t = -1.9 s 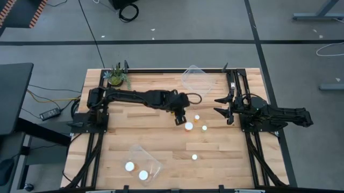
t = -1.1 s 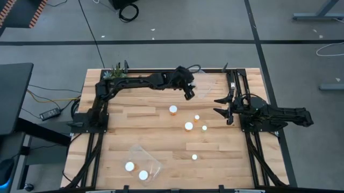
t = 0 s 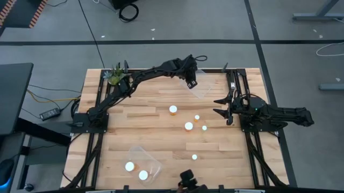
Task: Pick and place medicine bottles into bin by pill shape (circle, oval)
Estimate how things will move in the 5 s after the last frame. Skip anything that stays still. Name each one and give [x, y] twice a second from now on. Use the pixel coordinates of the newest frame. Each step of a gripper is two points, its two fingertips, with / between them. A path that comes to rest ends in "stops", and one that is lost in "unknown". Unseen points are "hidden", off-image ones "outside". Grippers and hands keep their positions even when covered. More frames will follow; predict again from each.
robot's left gripper: [191, 75]/[193, 78] [189, 76]/[191, 80] [188, 78]/[190, 82] [187, 79]/[189, 82] [187, 78]/[189, 83] [187, 76]/[190, 82] [187, 76]/[189, 82] [184, 90]/[185, 96] [178, 105]/[178, 111] [174, 101]/[175, 111] [172, 103]/[174, 113]

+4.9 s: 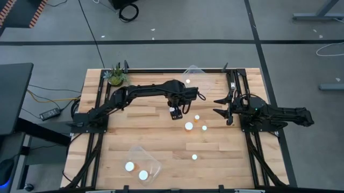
robot's left gripper: [173, 103]/[175, 113] [171, 103]/[174, 113] [169, 106]/[171, 116] [172, 106]/[174, 116] [174, 107]/[175, 114] [173, 105]/[175, 112] [168, 108]/[170, 115] [159, 123]/[161, 131] [152, 142]/[155, 152] [138, 154]/[143, 162] [137, 152]/[140, 160]

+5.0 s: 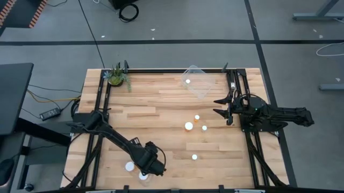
robot's left gripper: [137, 152]/[140, 160] [137, 152]/[141, 160] [138, 151]/[142, 160] [146, 145]/[150, 155] [162, 132]/[165, 142] [174, 122]/[177, 131] [179, 122]/[182, 130] [189, 115]/[192, 123] [191, 106]/[195, 112] [190, 107]/[194, 114] [189, 115]/[191, 125]

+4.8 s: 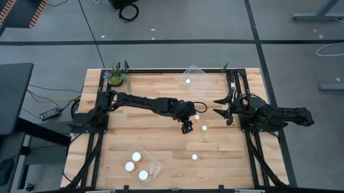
robot's left gripper: [190, 115]/[193, 122] [188, 118]/[191, 130] [189, 120]/[191, 132] [190, 121]/[192, 132] [191, 122]/[192, 129] [180, 127]/[181, 134] [163, 139]/[165, 148] [156, 150]/[158, 158] [149, 159]/[153, 167] [147, 164]/[152, 171] [147, 164]/[151, 171]

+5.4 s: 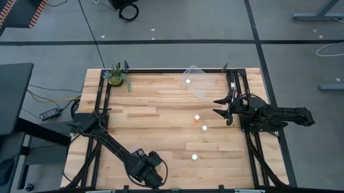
robot's left gripper: [147, 164]/[152, 172] [148, 162]/[153, 172] [152, 153]/[155, 162] [157, 136]/[158, 143] [158, 113]/[159, 117] [144, 76]/[144, 76] [103, 46]/[104, 49] [74, 24]/[75, 27] [99, 50]/[99, 51] [100, 60]/[100, 61] [102, 73]/[102, 74]

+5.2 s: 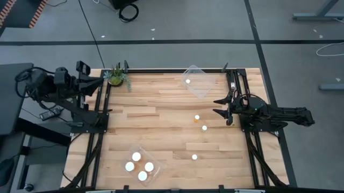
robot's left gripper: [103, 78]/[103, 79] [105, 84]/[105, 84] [116, 99]/[116, 99] [121, 104]/[121, 104] [130, 104]/[130, 105] [135, 108]/[135, 108] [134, 104]/[134, 105] stops
robot's right gripper: [212, 109]/[213, 101] [212, 109]/[213, 101] [212, 109]/[213, 101] [212, 109]/[213, 101] [213, 109]/[213, 101] [213, 108]/[213, 100] [213, 107]/[213, 100] [213, 102]/[215, 96] [210, 113]/[210, 107] [207, 115]/[209, 109] [204, 119]/[206, 112]

